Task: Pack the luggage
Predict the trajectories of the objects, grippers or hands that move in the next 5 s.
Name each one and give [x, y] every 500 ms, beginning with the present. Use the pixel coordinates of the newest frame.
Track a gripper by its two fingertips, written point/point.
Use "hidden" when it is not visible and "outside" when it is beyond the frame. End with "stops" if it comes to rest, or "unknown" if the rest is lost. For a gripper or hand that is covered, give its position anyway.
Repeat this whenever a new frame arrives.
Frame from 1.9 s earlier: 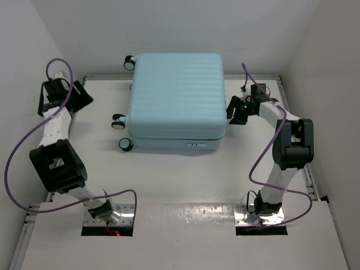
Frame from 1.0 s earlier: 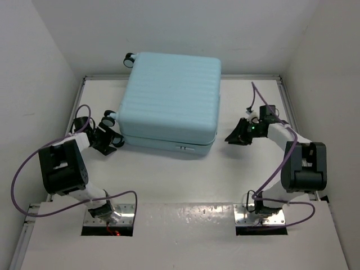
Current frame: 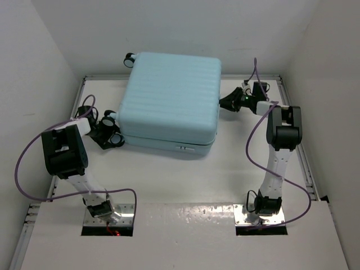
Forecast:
light blue suitcase: [168, 104] [174, 107] [187, 111] [190, 108] [192, 106] [189, 106] [179, 106] [173, 107] stops
robot's left gripper: [116, 144]/[124, 133] [116, 139]/[123, 127] [130, 118]/[134, 107] [111, 105]/[115, 91] [129, 139]/[129, 139] [146, 113]/[146, 112] [128, 100]/[131, 93] [104, 114]/[113, 104] [114, 141]/[123, 134] [116, 144]/[124, 137] [116, 148]/[125, 140]
robot's right gripper: [217, 103]/[218, 104] [222, 116]/[223, 117] [229, 140]/[231, 144] [269, 129]/[272, 133] [246, 118]/[247, 120] [234, 121]/[236, 124] [216, 124]/[218, 126] [241, 125]/[247, 125] [233, 148]/[236, 145] [222, 150]/[225, 143] [218, 143]/[219, 138]

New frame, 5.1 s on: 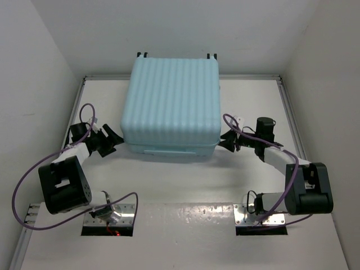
light blue suitcase: [173, 107] [173, 107] [172, 107] [175, 108] [177, 110] [183, 114] [186, 114] [185, 110] [184, 108] [184, 108] [191, 101]
robot's left gripper: [116, 148]/[125, 140] [118, 146]/[127, 138] [120, 145]/[127, 138] [130, 139]/[131, 139] [133, 145]/[133, 145] [147, 158]/[147, 158] [153, 157]/[153, 157] [161, 157]/[161, 157] [141, 156]/[146, 151] [130, 145]/[137, 139] [143, 125]/[148, 121]
robot's right gripper: [217, 143]/[218, 138] [215, 145]/[215, 145] [216, 143]/[216, 143] [217, 150]/[217, 150] [215, 156]/[215, 156] [204, 176]/[204, 176] [190, 176]/[190, 176] [175, 165]/[175, 165] [131, 143]/[131, 143] [135, 121]/[143, 112] [270, 45]/[282, 45]

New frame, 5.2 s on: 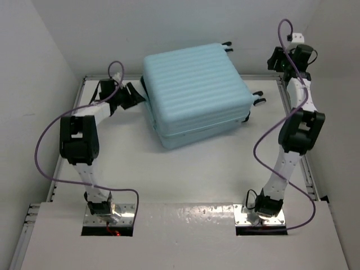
light blue suitcase: [196, 96] [191, 96] [178, 97] [172, 97] [172, 97] [172, 98] [171, 98] [172, 100] [174, 104] [172, 108] [160, 104]
robot's left gripper: [136, 102]/[143, 98] [115, 100]/[125, 97] [119, 106]/[127, 102] [122, 102]/[130, 100] [128, 101]/[132, 101] [132, 104]/[132, 104] [132, 105]/[132, 105] [131, 106]/[131, 106] [130, 114]/[130, 114] [126, 121]/[126, 121] [118, 126]/[118, 126]
robot's right gripper: [269, 60]/[279, 60] [228, 96]/[231, 97] [213, 108]/[217, 110] [228, 71]/[233, 73] [228, 78]/[233, 80] [237, 70]/[241, 70] [219, 79]/[224, 80] [216, 63]/[225, 61] [253, 99]/[263, 94] [232, 153]/[232, 153] [206, 143]/[209, 143]

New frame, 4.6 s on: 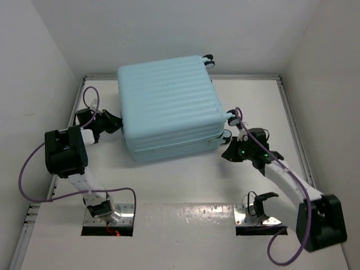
light blue suitcase: [172, 108] [155, 102] [142, 98] [142, 98] [142, 98] [143, 98] [143, 98] [143, 97] [142, 94] stops
robot's left gripper: [126, 122]/[126, 122] [110, 125]/[110, 125] [102, 120]/[102, 120] [102, 121]/[102, 120] [102, 121]/[102, 121] [102, 122]/[102, 121] [101, 122]/[102, 121] [102, 122]/[102, 122] [101, 120]/[101, 120] [103, 118]/[103, 118] [104, 117]/[104, 117]
robot's right gripper: [222, 155]/[222, 155] [198, 134]/[202, 134] [195, 124]/[202, 122] [184, 133]/[193, 128] [187, 123]/[190, 122] [191, 122]/[192, 122] [196, 119]/[196, 119] [203, 115]/[203, 115] [204, 106]/[204, 106] [198, 91]/[198, 91] [183, 76]/[183, 76]

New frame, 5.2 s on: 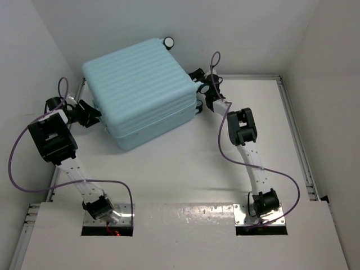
light blue suitcase: [142, 93] [143, 93] [131, 108] [132, 107] [140, 94] [141, 92] stops
robot's left gripper: [102, 119]/[105, 113] [96, 119]/[102, 110] [66, 124]/[70, 113] [90, 156]/[92, 150] [91, 109]/[96, 101] [89, 108]/[98, 100] [109, 123]/[119, 119] [115, 122]/[125, 120] [119, 124]/[130, 121] [120, 126]/[131, 122] [131, 133]/[144, 129]
robot's right gripper: [183, 77]/[187, 82] [199, 104]/[199, 104] [186, 140]/[186, 140] [209, 134]/[210, 134] [216, 136]/[219, 135] [197, 128]/[201, 126] [178, 111]/[182, 108] [178, 119]/[180, 118] [175, 118]/[178, 116] [174, 116]/[174, 116] [177, 116]/[177, 116]

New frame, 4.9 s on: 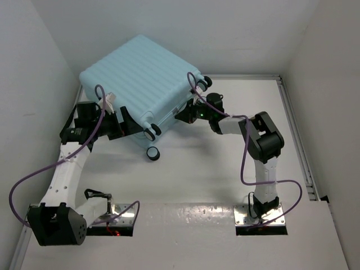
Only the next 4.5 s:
light blue suitcase: [141, 92] [141, 92] [142, 91] [141, 92] [134, 91] [131, 91] [128, 92] [126, 92] [124, 93] [122, 97]
robot's left gripper: [129, 132]/[142, 128] [144, 134]/[156, 123] [152, 132]/[157, 126] [147, 132]/[153, 125] [124, 133]/[131, 126] [111, 132]/[118, 126] [109, 132]/[116, 126] [104, 130]/[119, 122] [65, 105]/[84, 96] [48, 120]/[65, 106]
robot's right gripper: [176, 116]/[176, 116] [177, 116]/[177, 116] [177, 115]/[177, 115] [181, 115]/[181, 115] [187, 107]/[187, 107] [192, 98]/[192, 98] [179, 80]/[179, 80] [177, 89]/[187, 87] [180, 94]/[186, 95] [171, 128]/[177, 129]

